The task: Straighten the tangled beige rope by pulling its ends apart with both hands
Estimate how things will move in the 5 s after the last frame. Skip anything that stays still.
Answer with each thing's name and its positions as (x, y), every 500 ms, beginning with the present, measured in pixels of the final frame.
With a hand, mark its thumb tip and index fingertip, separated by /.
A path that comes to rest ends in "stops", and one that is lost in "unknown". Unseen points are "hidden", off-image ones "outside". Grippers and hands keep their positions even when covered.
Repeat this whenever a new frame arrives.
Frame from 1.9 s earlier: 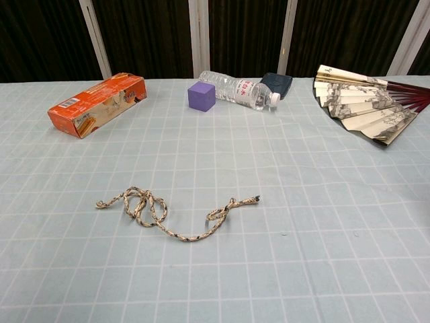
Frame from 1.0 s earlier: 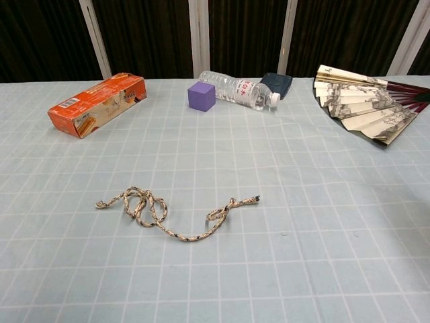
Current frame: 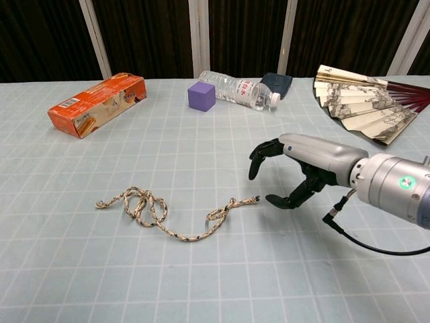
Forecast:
beige braided rope: (172, 213) (172, 213) (172, 213) (172, 213) (172, 213) (172, 213) (172, 213) (176, 213) (182, 211) (187, 205) (191, 203)
right robot hand: (267, 197)/(251, 178) (256, 203)/(244, 187) (247, 207)/(239, 194) (241, 208)/(236, 199) (237, 208)/(235, 201) (236, 208)/(234, 202) (236, 209)/(237, 204) (248, 205)/(249, 201) (262, 192)/(262, 189) (276, 176)/(276, 173) (290, 176)/(290, 173)

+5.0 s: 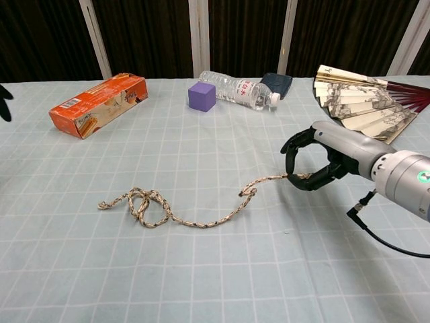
beige braided rope: (191, 203) (192, 203) (193, 204) (193, 204) (194, 203) (194, 203) (195, 203) (195, 201) (198, 190) (205, 181) (207, 171)
left robot hand: (0, 147)/(9, 120) (68, 183)/(82, 157) (93, 197)/(103, 179) (112, 205)/(119, 193) (117, 202)/(122, 195) (118, 201)/(123, 198) (119, 200)/(124, 198) (110, 194)/(115, 194) (90, 173)/(95, 174) (47, 146)/(53, 147) outside
right robot hand: (290, 176)/(290, 173) (291, 178)/(291, 175) (292, 179)/(292, 176) (293, 179)/(294, 176) (295, 179)/(295, 176) (295, 180)/(296, 176) (296, 180)/(297, 176) (300, 178)/(300, 175) (317, 173)/(318, 170) (358, 163)/(358, 159) (389, 150)/(389, 147)

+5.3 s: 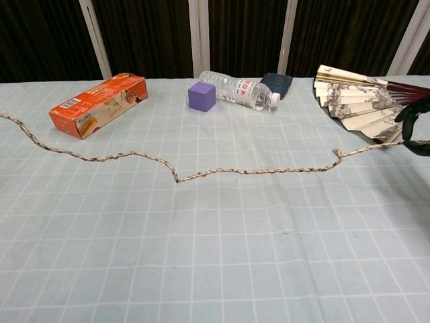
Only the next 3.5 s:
beige braided rope: (207, 165) (205, 173) (205, 165) (205, 170) (205, 178) (205, 189) (205, 203) (205, 203)
right robot hand: (406, 143)/(406, 139) (422, 149)/(423, 145) (429, 158)/(429, 154) (429, 168)/(429, 164) (429, 179)/(429, 175) (429, 188)/(427, 181) (429, 187)/(419, 167) (429, 161)/(426, 134)

